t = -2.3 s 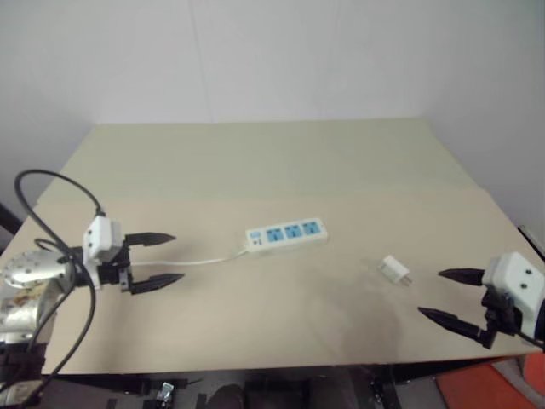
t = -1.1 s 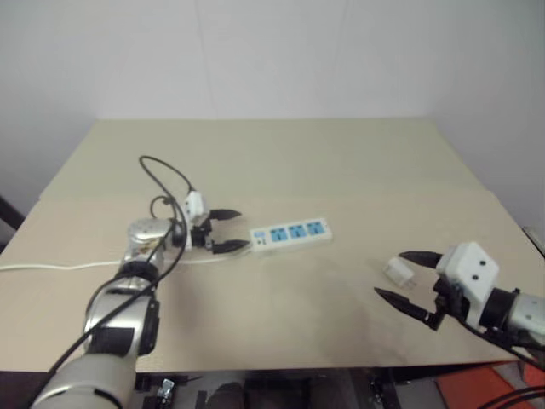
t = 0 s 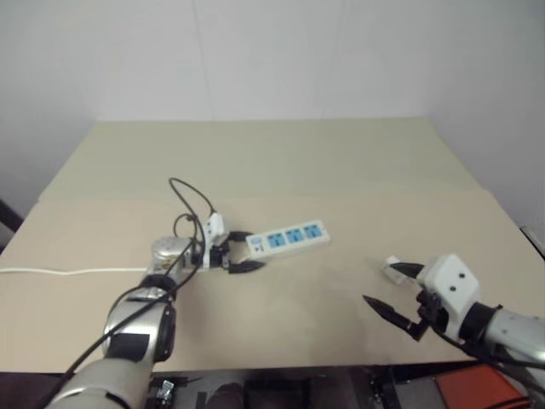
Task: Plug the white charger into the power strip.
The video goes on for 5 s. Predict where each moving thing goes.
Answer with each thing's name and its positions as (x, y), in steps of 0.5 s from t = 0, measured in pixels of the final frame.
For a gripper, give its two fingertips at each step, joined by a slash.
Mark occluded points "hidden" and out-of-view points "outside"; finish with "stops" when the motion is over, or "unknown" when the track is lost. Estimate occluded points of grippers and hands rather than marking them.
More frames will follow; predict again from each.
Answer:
white power strip with blue sockets: (288, 240) (291, 241) (291, 243) (293, 253) (295, 260) (295, 260) (295, 260) (294, 260) (291, 262) stops
white charger: (397, 271) (399, 272) (398, 271) (400, 271) (402, 272) (402, 271) (402, 271) (392, 266) (345, 245) (297, 228) (269, 237)
left gripper: (256, 235)/(266, 264) (261, 235)/(270, 261) (259, 236)/(269, 261) (261, 241)/(268, 270) (262, 246)/(267, 276) (262, 246)/(267, 276) (262, 246)/(267, 276) (262, 247)/(267, 276) (259, 248)/(264, 277) stops
right gripper: (388, 265)/(362, 296) (391, 262)/(364, 292) (388, 245)/(363, 277) (391, 238)/(371, 266) (392, 244)/(376, 265) (391, 253)/(376, 271) (393, 255)/(379, 270) (383, 254)/(374, 263) (339, 233)/(331, 243) (293, 214)/(287, 225) (267, 222)/(262, 233)

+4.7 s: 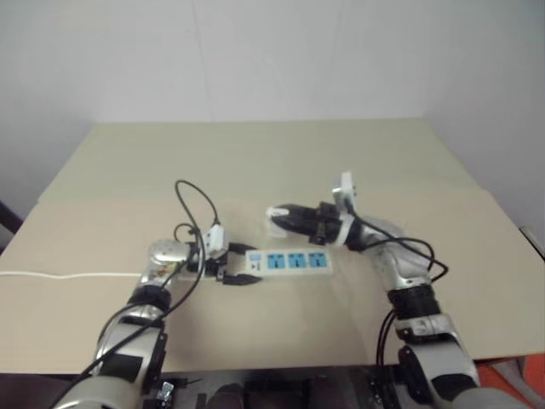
white charger: (278, 223) (263, 245) (272, 244) (270, 245) (270, 247) (267, 248) (265, 249) (266, 251) (270, 251) stops
right gripper: (274, 208)/(270, 219) (261, 231)/(257, 243) (269, 229)/(266, 241) (267, 231)/(264, 243) (267, 233)/(263, 245) (265, 234)/(261, 247) (263, 236)/(258, 248) (263, 237)/(260, 250) (267, 237)/(263, 266) (271, 235)/(267, 262) (269, 236)/(266, 254)

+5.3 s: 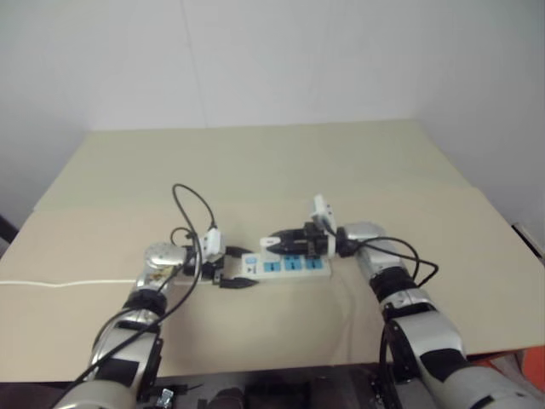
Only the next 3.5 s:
left gripper: (255, 253)/(259, 282) (254, 253)/(259, 282) (252, 253)/(258, 282) (250, 253)/(255, 282) (250, 253)/(255, 282) (252, 253)/(256, 282) (256, 253)/(260, 283) (228, 248)/(229, 284)
right gripper: (268, 236)/(266, 249) (268, 237)/(265, 250) (266, 237)/(263, 251) (263, 237)/(260, 251) (261, 237)/(259, 251) (267, 238)/(262, 256) (271, 238)/(268, 267) (303, 229)/(302, 262)

